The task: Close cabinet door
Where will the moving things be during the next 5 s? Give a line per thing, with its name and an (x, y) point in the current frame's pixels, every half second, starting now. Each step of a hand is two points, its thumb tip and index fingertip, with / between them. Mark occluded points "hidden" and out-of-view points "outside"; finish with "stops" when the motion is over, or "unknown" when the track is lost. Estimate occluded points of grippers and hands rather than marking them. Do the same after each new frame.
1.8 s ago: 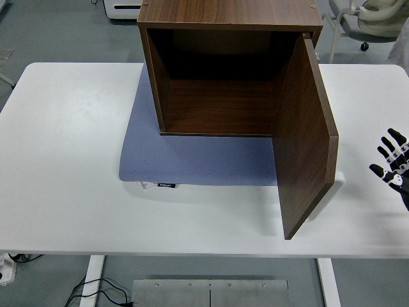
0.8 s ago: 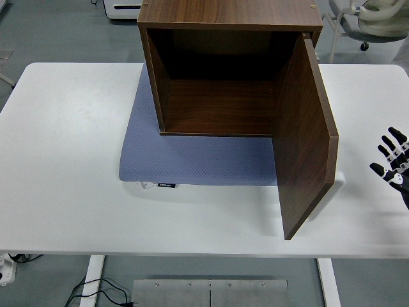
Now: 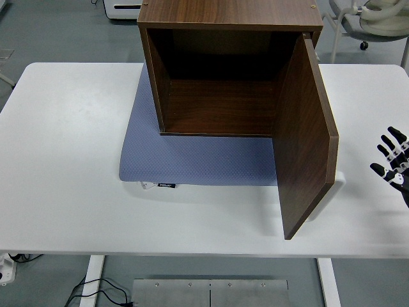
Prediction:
brown wooden cabinet door with white handle: (305, 135) (305, 135) (305, 135) (305, 135) (305, 135) (305, 135) (300, 135) (285, 133) (266, 126) (249, 118) (239, 111)
black and white robot hand: (371, 165)/(389, 127) (375, 163)/(393, 125) (381, 165)/(395, 123) (375, 179)/(381, 130) (352, 202)/(349, 145) (328, 219)/(324, 160) (310, 229)/(308, 173) (294, 231)/(287, 171) (270, 231)/(258, 167) (246, 227)/(231, 162) (229, 217)/(215, 154)

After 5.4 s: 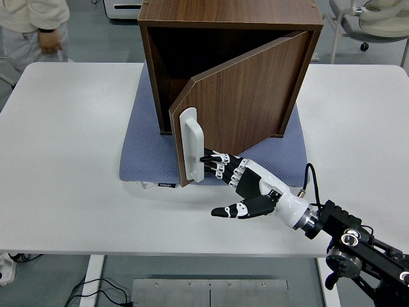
brown wooden cabinet door with white handle: (233, 105) (230, 100) (228, 93) (228, 86) (228, 82) stops
black and white robot hand: (212, 212)/(200, 159) (205, 193)/(195, 143) (194, 178)/(190, 130) (182, 164)/(184, 120) (187, 139)/(192, 101) (196, 124)/(201, 90) (202, 129)/(208, 89) (220, 152)/(221, 101) (257, 158)/(261, 109) (309, 164)/(318, 121) (351, 178)/(367, 138)

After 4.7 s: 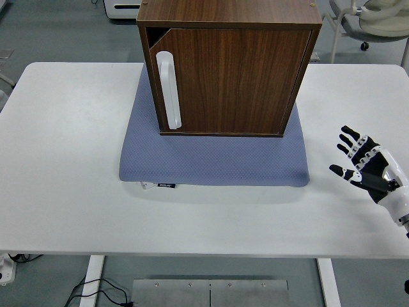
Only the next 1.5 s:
black and white robot hand: (330, 167)/(342, 127) (358, 183)/(374, 144) (362, 194)/(378, 157) (366, 193)/(382, 157)

